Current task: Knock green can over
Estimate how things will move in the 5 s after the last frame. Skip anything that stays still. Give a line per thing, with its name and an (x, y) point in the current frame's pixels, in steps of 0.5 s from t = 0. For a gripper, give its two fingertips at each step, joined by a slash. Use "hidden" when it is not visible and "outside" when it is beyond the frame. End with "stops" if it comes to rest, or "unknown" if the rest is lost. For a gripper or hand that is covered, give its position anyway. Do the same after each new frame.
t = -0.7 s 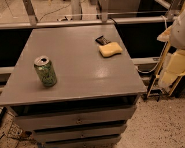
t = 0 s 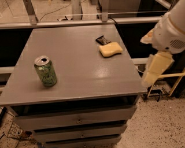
robot gripper: (145, 86)/(141, 41) (121, 86)/(118, 44) (98, 86)/(94, 47) (88, 84)/(86, 47) (79, 81)/(79, 46) (71, 83)/(71, 49) (63, 85)/(64, 51) (56, 87)/(57, 53) (52, 88)/(52, 54) (49, 88)/(49, 58) (46, 84)/(48, 62)

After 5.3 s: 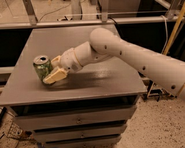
green soda can: (45, 70) (50, 66) (57, 59) (58, 63) (59, 67) (60, 69) (60, 69) (60, 69) (59, 69) (62, 68) (63, 67)
robot gripper: (45, 82)/(48, 64) (51, 78)/(53, 61) (59, 71)/(60, 54) (62, 73)/(62, 57) (64, 75)/(63, 60) (66, 76)/(64, 62) (66, 77)/(64, 62) (66, 77)/(64, 62) (66, 76)/(64, 62) (70, 77)/(68, 58) (77, 77)/(75, 52)

